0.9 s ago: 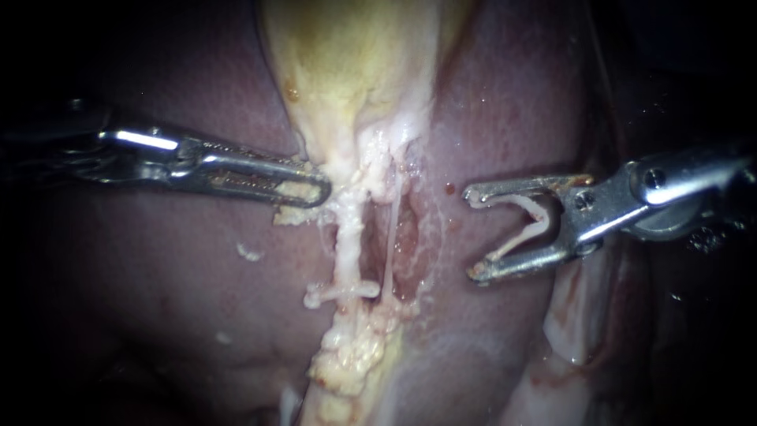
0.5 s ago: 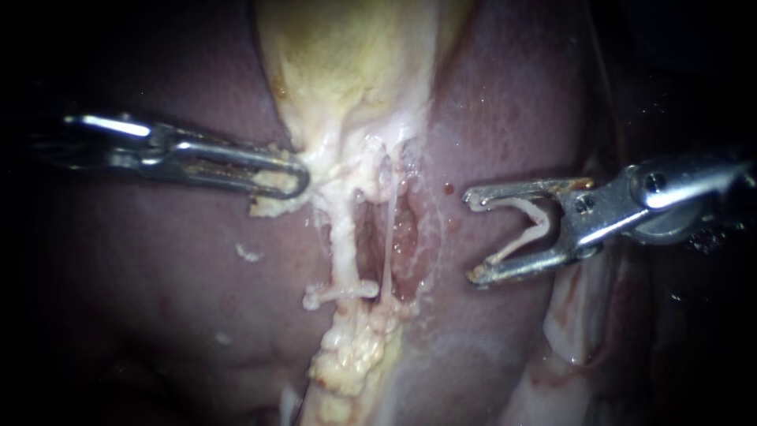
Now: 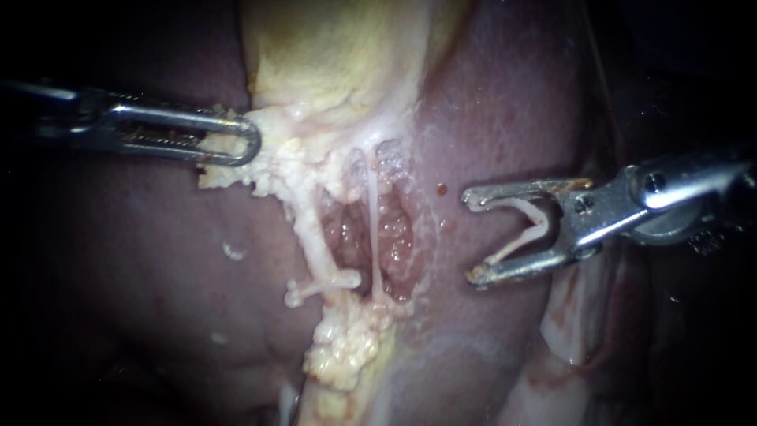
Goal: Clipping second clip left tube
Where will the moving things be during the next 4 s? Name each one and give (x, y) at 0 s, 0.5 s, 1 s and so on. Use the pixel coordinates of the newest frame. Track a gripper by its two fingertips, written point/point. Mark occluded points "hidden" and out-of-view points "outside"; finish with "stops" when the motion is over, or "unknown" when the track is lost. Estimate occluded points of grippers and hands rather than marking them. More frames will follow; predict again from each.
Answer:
white surgical clip: (517, 231) (451, 244) (381, 259) (344, 280) (343, 275) (337, 283) (322, 305) (307, 326) (298, 333)
white surgical clip: (323, 285) (322, 285) (321, 285) (308, 286) (313, 285) (314, 293) (309, 307) (304, 321) (304, 325)
thick white duct: (316, 245) (315, 245) (314, 245) (298, 243) (305, 244) (307, 249) (302, 255) (298, 261) (299, 265)
right gripper: (462, 196)/(467, 277) (403, 207)/(400, 288) (338, 227)/(336, 303) (302, 250)/(303, 322) (307, 243)/(303, 314) (300, 252)/(297, 322) (280, 278)/(283, 346) (260, 303)/(269, 369) (252, 324)/(261, 358)

